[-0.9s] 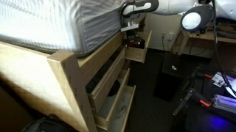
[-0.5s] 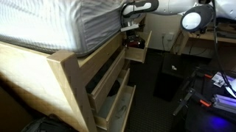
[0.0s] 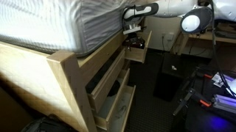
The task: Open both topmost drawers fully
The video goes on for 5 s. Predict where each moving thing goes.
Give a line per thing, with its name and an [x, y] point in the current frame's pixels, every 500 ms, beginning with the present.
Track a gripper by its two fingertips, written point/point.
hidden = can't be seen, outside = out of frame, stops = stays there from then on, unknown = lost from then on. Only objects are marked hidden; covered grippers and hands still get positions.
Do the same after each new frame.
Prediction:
gripper: [141, 49]/[131, 51] [142, 48]/[132, 50] [150, 54]/[142, 58] [151, 57]/[143, 61] [142, 60]/[135, 60] [138, 61]/[131, 59] [140, 67]/[133, 66] [143, 68]/[136, 69] [143, 64]/[137, 62] [142, 64]/[136, 63] [134, 60]/[130, 58]

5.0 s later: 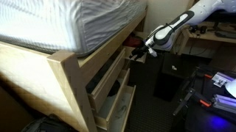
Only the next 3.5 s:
wooden drawer with blue and black clothes: [90, 76] [90, 76] [89, 76] [88, 76] [88, 76] [102, 79] [115, 82] [116, 82]
gripper: [134, 60]/[130, 58] [131, 53]/[128, 49] [127, 52]/[123, 47] [120, 62]/[113, 58] [121, 60]/[115, 56] [137, 57]/[129, 53] [149, 58]/[140, 55] [144, 45]/[135, 39]

